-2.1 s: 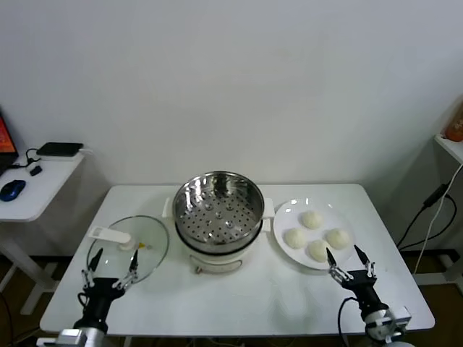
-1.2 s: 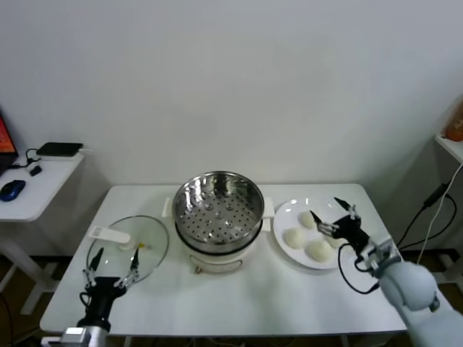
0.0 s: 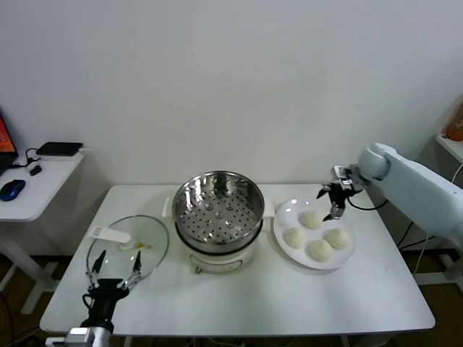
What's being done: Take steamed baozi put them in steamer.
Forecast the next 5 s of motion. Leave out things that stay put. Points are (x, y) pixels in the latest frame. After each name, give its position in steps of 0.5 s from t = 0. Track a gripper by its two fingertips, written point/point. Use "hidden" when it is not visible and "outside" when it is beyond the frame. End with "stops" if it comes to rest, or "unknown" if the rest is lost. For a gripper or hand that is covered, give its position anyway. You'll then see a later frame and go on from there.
white steamed baozi: (312, 220) (312, 220) (312, 220) (312, 220) (311, 220) (311, 220) (311, 215) (304, 196) (278, 177) (246, 169) (236, 178)
robot's left gripper: (104, 247)/(138, 247) (99, 247)/(133, 247) (96, 249)/(131, 249) (96, 250)/(131, 249) (97, 251)/(131, 250) (96, 252)/(131, 251) (95, 252)/(129, 252) (92, 253)/(127, 251) stops
robot's right gripper: (322, 197)/(327, 219) (321, 198)/(327, 219) (311, 203)/(318, 223) (311, 207)/(317, 227) (312, 209)/(316, 227) (312, 210)/(316, 226) (311, 207)/(315, 223) (305, 187)/(311, 203) (274, 157)/(285, 173) (232, 163)/(248, 177) (213, 177)/(231, 186)

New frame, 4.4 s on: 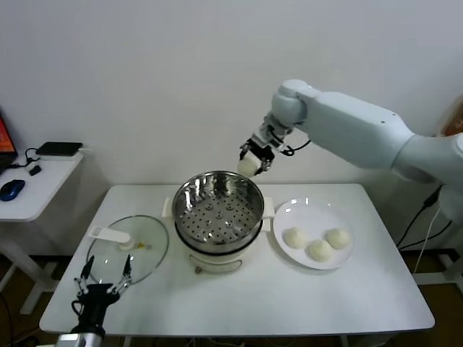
white steamed baozi: (248, 167) (238, 176) (229, 186) (221, 193) stops
robot's right gripper: (239, 160)/(255, 175) (214, 176)/(233, 185) (213, 182)/(232, 189) (213, 189)/(233, 196) (214, 185)/(238, 193) (240, 164)/(262, 179) (297, 174)/(310, 197) (307, 206)/(315, 228) (303, 218)/(309, 240) (296, 223)/(301, 245) (295, 225)/(300, 247)

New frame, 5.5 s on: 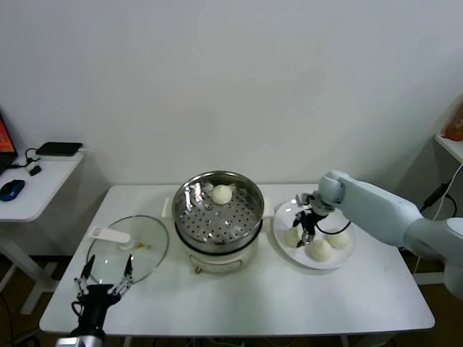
white steamed baozi: (294, 236) (296, 225) (279, 185) (233, 176) (203, 199) (199, 208) (198, 210) stops
robot's right gripper: (296, 227)/(300, 245) (297, 216)/(301, 234) (283, 174)/(287, 194) (235, 166)/(237, 186) (206, 190)/(209, 210) (202, 197)/(204, 216) (201, 200)/(204, 219) (202, 197)/(205, 219) (222, 179)/(226, 202) (277, 170)/(285, 193) (316, 193)/(326, 217)

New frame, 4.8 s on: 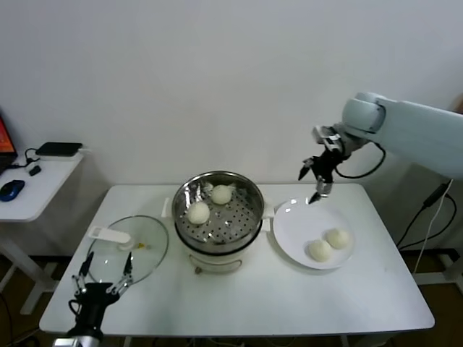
white steamed baozi: (320, 250) (320, 250) (320, 250) (320, 250) (320, 250) (320, 250) (319, 247) (297, 216) (274, 184) (237, 186) (224, 208)
robot's right gripper: (302, 178)/(311, 202) (320, 211)/(331, 234) (323, 227)/(335, 250) (319, 234)/(329, 256) (317, 235)/(327, 257) (317, 237)/(326, 259) (317, 238)/(324, 257) (308, 212)/(319, 230) (275, 174)/(294, 190) (229, 178)/(252, 186) (212, 207)/(236, 210)

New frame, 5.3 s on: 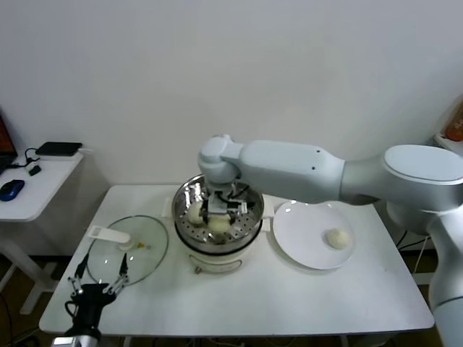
white steamed baozi: (219, 222) (219, 231) stops
robot's left gripper: (86, 250)/(124, 249) (86, 251)/(123, 250) (86, 251)/(123, 250) (86, 249)/(123, 248) (91, 244)/(128, 244) (96, 243)/(133, 243) (96, 244)/(133, 244) stops
robot's right gripper: (211, 219)/(234, 221) (211, 231)/(235, 233) (208, 229)/(237, 231) (215, 210)/(245, 213) (263, 173)/(288, 188) (326, 180)/(339, 203) (349, 210)/(357, 233) (343, 222)/(350, 245) (338, 225)/(344, 247) (336, 225)/(342, 247) (338, 228)/(343, 246)

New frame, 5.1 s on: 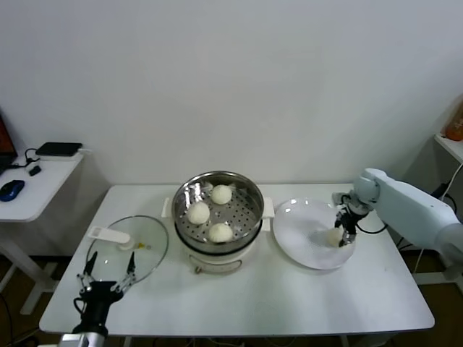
white steamed baozi: (336, 236) (325, 212) (306, 177) (256, 171) (236, 196) (239, 210) (240, 212) stops
robot's right gripper: (338, 228)/(342, 245) (336, 214)/(340, 232) (314, 175)/(317, 193) (262, 157)/(265, 176) (237, 183)/(242, 201) (240, 199)/(245, 217) (242, 202)/(246, 220) (238, 195)/(243, 217) (235, 183)/(240, 206) (245, 163)/(246, 188) (271, 139)/(259, 164)

